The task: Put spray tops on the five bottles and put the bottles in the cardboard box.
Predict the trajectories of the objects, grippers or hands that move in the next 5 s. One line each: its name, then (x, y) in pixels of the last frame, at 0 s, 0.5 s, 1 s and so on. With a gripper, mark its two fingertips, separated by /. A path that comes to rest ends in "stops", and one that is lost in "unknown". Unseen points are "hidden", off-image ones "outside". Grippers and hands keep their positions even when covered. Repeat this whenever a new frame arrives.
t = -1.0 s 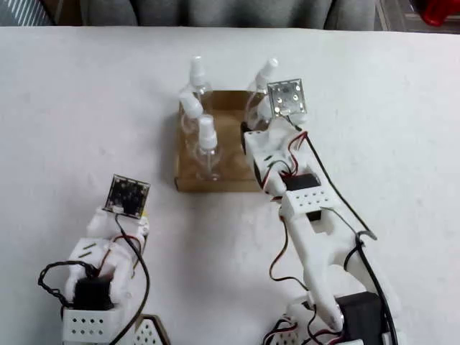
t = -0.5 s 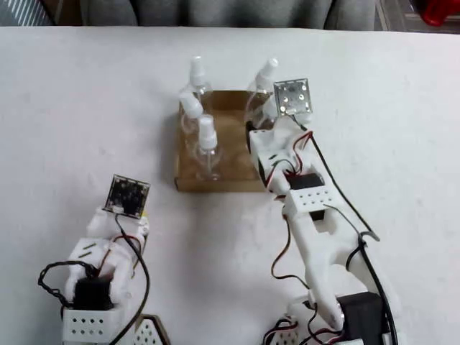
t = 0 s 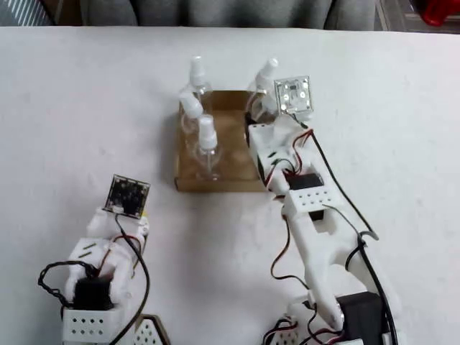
right gripper: (248, 114)/(275, 114) (241, 123)/(269, 120) (242, 120)/(270, 118) (242, 119)/(270, 117) (242, 120)/(270, 117) (242, 120)/(269, 116) (241, 121)/(269, 115) (244, 118)/(272, 117) stops

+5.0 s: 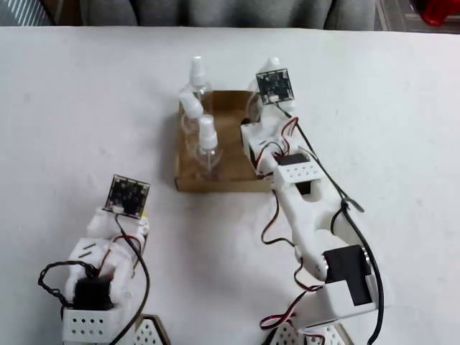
right gripper: (245, 119)/(273, 116) (247, 128)/(280, 121) (242, 129)/(278, 121) (241, 131)/(279, 123) (247, 133)/(289, 124) (250, 149)/(298, 137) (264, 184)/(319, 169) (290, 194)/(328, 188) (294, 204)/(308, 203) (286, 228)/(298, 227) (284, 234)/(296, 232)

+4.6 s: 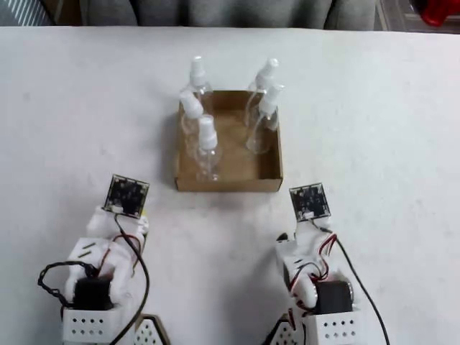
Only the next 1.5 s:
left gripper: (134, 218)/(143, 215) (134, 226)/(143, 224) (134, 235)/(143, 233) (134, 242)/(142, 241)

